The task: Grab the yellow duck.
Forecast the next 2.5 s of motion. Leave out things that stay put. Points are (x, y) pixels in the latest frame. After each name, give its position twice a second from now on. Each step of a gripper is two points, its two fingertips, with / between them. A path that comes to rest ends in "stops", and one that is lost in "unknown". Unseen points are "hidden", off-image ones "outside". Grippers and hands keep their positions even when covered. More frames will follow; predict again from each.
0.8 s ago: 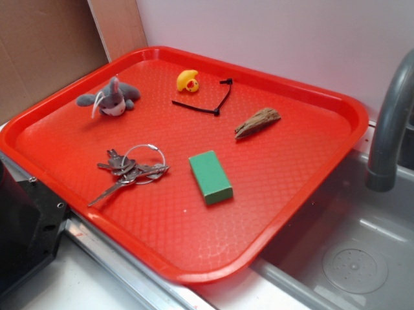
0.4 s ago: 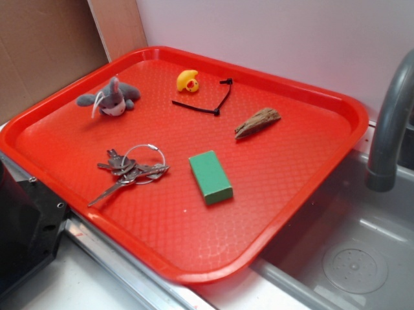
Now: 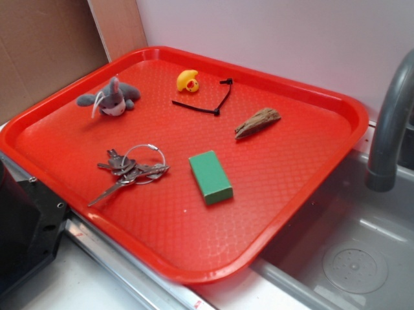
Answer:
robot's right gripper: outside outside (168, 31)/(202, 44) (159, 60)/(191, 76) (176, 71)/(207, 85) (180, 84)/(200, 94)

